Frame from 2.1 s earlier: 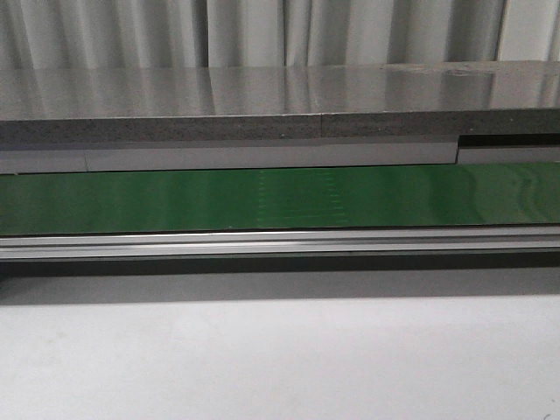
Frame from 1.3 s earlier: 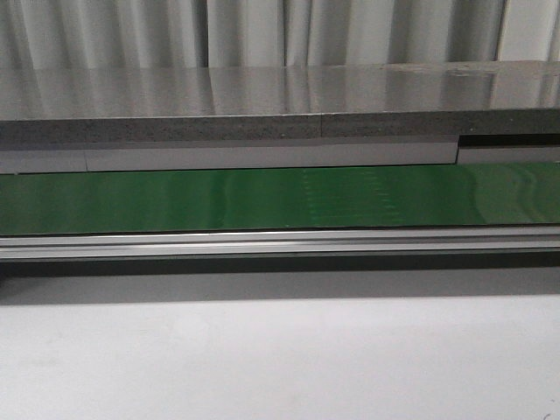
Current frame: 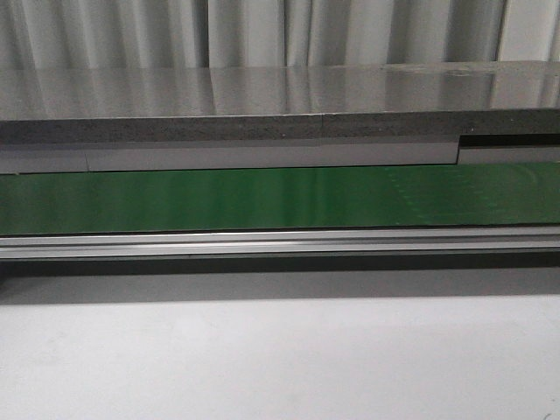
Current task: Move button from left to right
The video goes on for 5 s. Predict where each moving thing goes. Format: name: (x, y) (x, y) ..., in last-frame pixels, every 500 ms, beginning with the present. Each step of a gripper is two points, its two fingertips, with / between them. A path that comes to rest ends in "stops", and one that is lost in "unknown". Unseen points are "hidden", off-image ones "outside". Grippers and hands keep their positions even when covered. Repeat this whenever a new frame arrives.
black push button with yellow cap: hidden hidden hidden (2, 179) (13, 184) (36, 188) (71, 187) (107, 187) (146, 186) (186, 185) (224, 184)

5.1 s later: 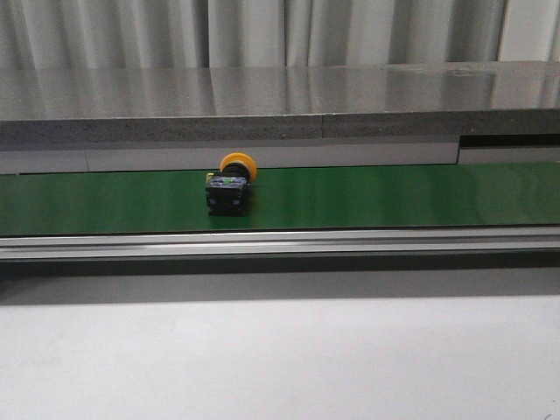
black push button with yellow cap: (231, 184) (268, 183) (303, 182) (340, 182) (377, 181) (415, 180) (452, 180) (482, 180) hidden hidden hidden
robot's right gripper: outside outside outside outside outside (534, 103)/outside (474, 153)/(540, 154) (465, 193)/(520, 193) (471, 191)/(508, 191) (539, 95)/outside outside

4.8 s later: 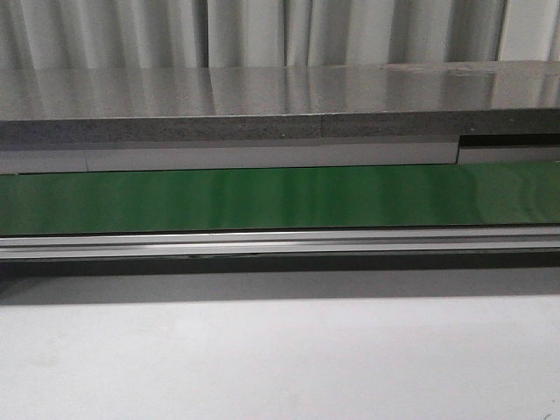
robot's right gripper: outside outside outside outside outside outside outside (524, 5)/outside (557, 19)/outside outside outside

